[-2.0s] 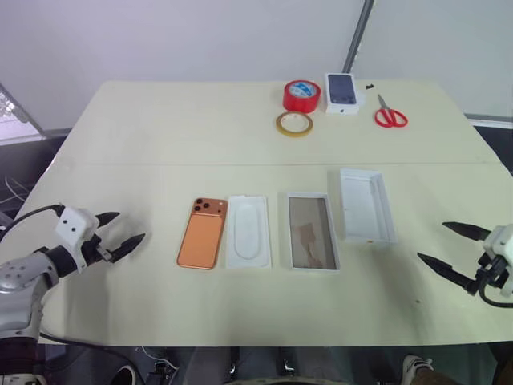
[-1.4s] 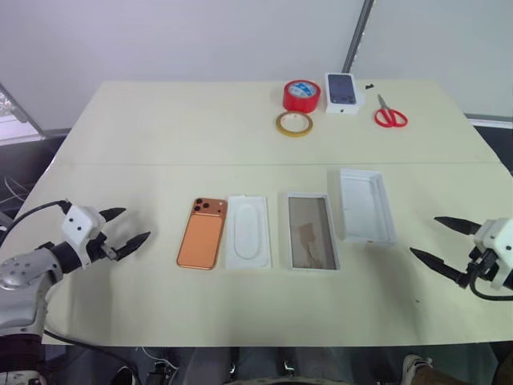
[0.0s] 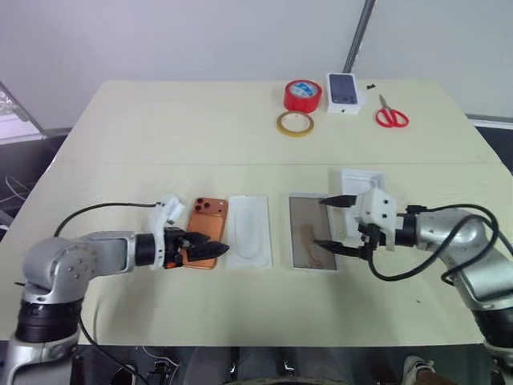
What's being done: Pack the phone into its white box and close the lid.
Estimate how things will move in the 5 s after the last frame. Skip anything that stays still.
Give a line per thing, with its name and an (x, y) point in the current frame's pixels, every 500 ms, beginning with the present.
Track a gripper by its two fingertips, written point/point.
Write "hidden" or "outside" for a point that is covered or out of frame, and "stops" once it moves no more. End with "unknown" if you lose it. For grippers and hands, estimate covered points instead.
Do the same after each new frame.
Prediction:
white insert tray: (248, 232) (248, 232) (252, 233) (251, 231) (252, 222) (254, 205) (257, 189) (269, 193) (280, 204) (283, 210) (282, 209)
white box base with brown interior: (313, 232) (313, 232) (313, 232) (313, 232) (309, 229) (299, 221) (289, 213) (286, 211) stops
left gripper: (211, 237)/(230, 247) (226, 238)/(242, 242) (235, 245)/(240, 245) (235, 241)/(239, 240) (236, 230)/(239, 228) (238, 215)/(241, 213) (241, 200)/(243, 199) (252, 204)/(255, 202) (264, 208)/(271, 206) (248, 197)/(263, 203) (206, 178)/(228, 201)
right gripper: (319, 201)/(313, 241) (317, 206)/(310, 244) (318, 201)/(309, 239) (318, 200)/(308, 238) (311, 206)/(302, 238) (295, 222)/(290, 241) (279, 239)/(277, 245) (298, 232)/(296, 252) (325, 210)/(320, 235) (302, 198)/(296, 215) (272, 207)/(271, 209)

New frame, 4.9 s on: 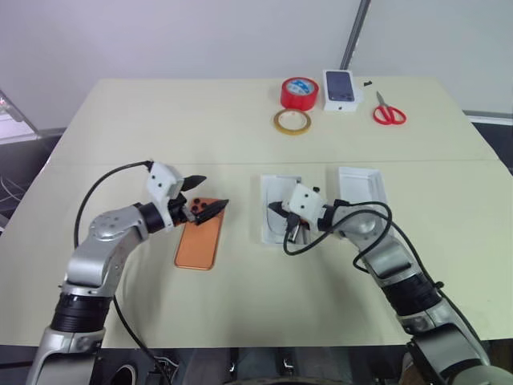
orange phone: (200, 233) (200, 234) (198, 234) (198, 234) (198, 234) (200, 234) (198, 232) (195, 234) (196, 230) (200, 218) (209, 216)
left gripper: (207, 177)/(229, 201) (202, 180)/(224, 204) (199, 192)/(222, 210) (181, 225)/(189, 227) (180, 231)/(188, 229) (187, 228)/(201, 223) (198, 228)/(214, 224) (197, 232)/(203, 229) (197, 229)/(202, 226) (199, 217)/(204, 213) (208, 215)/(213, 212)
right gripper: (269, 205)/(268, 207) (284, 215)/(283, 217) (274, 208)/(273, 211) (241, 210)/(240, 213) (221, 220)/(221, 222) (219, 223)/(219, 225) (218, 224)/(218, 226) (216, 225)/(216, 227) (222, 222)/(222, 230) (254, 207)/(252, 243) (277, 238)/(278, 263)

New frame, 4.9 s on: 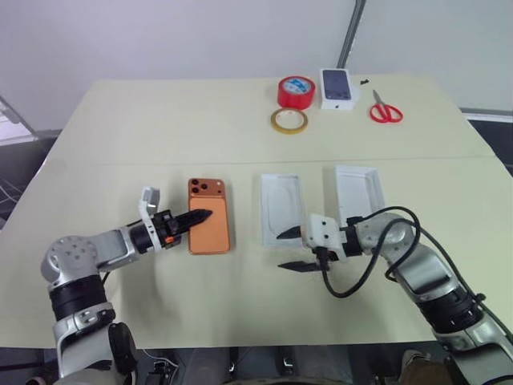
orange phone: (208, 216) (210, 215) (218, 179) (234, 190) (247, 199) (253, 201) (254, 205) (254, 205) (270, 206) (305, 209) (320, 211)
white insert tray: (283, 209) (283, 209) (260, 209) (256, 207) (255, 206) (255, 206) (255, 206) (255, 206) (271, 208) (306, 211) (321, 213)
white box base with brown interior: (283, 209) (283, 209) (260, 210) (256, 208) (255, 207) (255, 207) (255, 207) (255, 207) (271, 208) (306, 211) (321, 213)
white box lid with orange phone picture: (362, 203) (362, 203) (362, 203) (362, 203) (362, 203) (362, 203) (362, 203) (362, 203) (368, 205) (380, 208) (385, 208)
left gripper: (208, 215)/(212, 212) (210, 214)/(215, 211) (218, 178)/(223, 174) (233, 190)/(238, 186) (246, 198)/(251, 195) (249, 199)/(257, 195) (235, 198)/(248, 195) (228, 199)/(233, 199) (245, 206)/(247, 208) (282, 212)/(283, 214) (296, 210)/(297, 211)
right gripper: (276, 237)/(277, 265) (280, 238)/(280, 255) (258, 241)/(258, 247) (264, 230)/(263, 252) (287, 207)/(281, 236) (297, 197)/(289, 224) (293, 199)/(285, 226) (285, 202)/(282, 211) (294, 204)/(293, 205) (327, 208)/(326, 210) (343, 211)/(342, 213)

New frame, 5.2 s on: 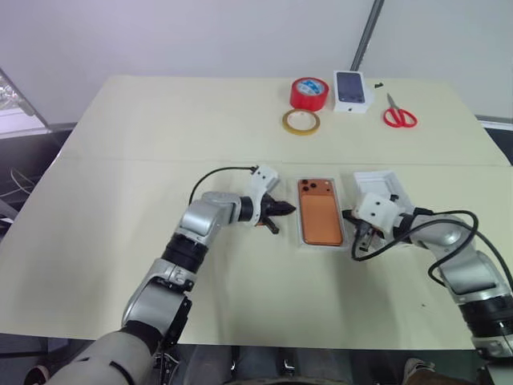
white box lid with orange phone picture: (385, 208) (380, 206) (377, 205) (377, 204) (377, 203) (381, 202) (380, 197) (361, 176) (313, 139) (298, 164) (283, 188)
left gripper: (295, 208)/(297, 209) (261, 184)/(275, 205) (244, 176)/(256, 210) (241, 183)/(250, 219) (244, 186)/(255, 221) (244, 185)/(256, 220) (248, 188)/(261, 223) (244, 185)/(258, 218) (238, 178)/(253, 207) (249, 187)/(258, 204) (259, 196)/(263, 202)
right gripper: (343, 211)/(342, 213) (356, 190)/(333, 209) (365, 193)/(335, 211) (365, 198)/(339, 212) (361, 208)/(339, 214) (357, 209)/(350, 211) (354, 205)/(351, 206) (343, 178)/(340, 179) (304, 145)/(300, 144) (291, 166)/(287, 165) (279, 187)/(275, 186)

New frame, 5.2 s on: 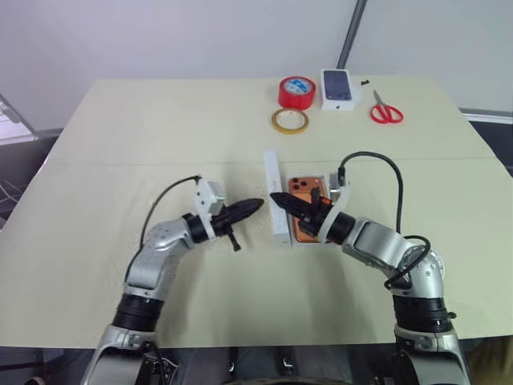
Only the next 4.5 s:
white box lid with orange phone picture: (277, 198) (295, 200) (310, 205) (316, 209) (320, 209) stops
left gripper: (263, 200)/(265, 201) (285, 200)/(286, 202) (306, 204)/(307, 206) (296, 207)/(296, 208) (291, 210)/(292, 212) (295, 206)/(296, 207) (293, 193)/(294, 195) (289, 177)/(296, 186) (279, 177)/(294, 196) (189, 183)/(208, 207)
right gripper: (273, 196)/(269, 194) (299, 199)/(292, 198) (349, 202)/(333, 205) (363, 201)/(353, 204) (349, 198)/(347, 200) (344, 197)/(343, 199) (342, 196)/(341, 197) (340, 191)/(333, 202) (328, 200)/(313, 224) (359, 189)/(339, 219)

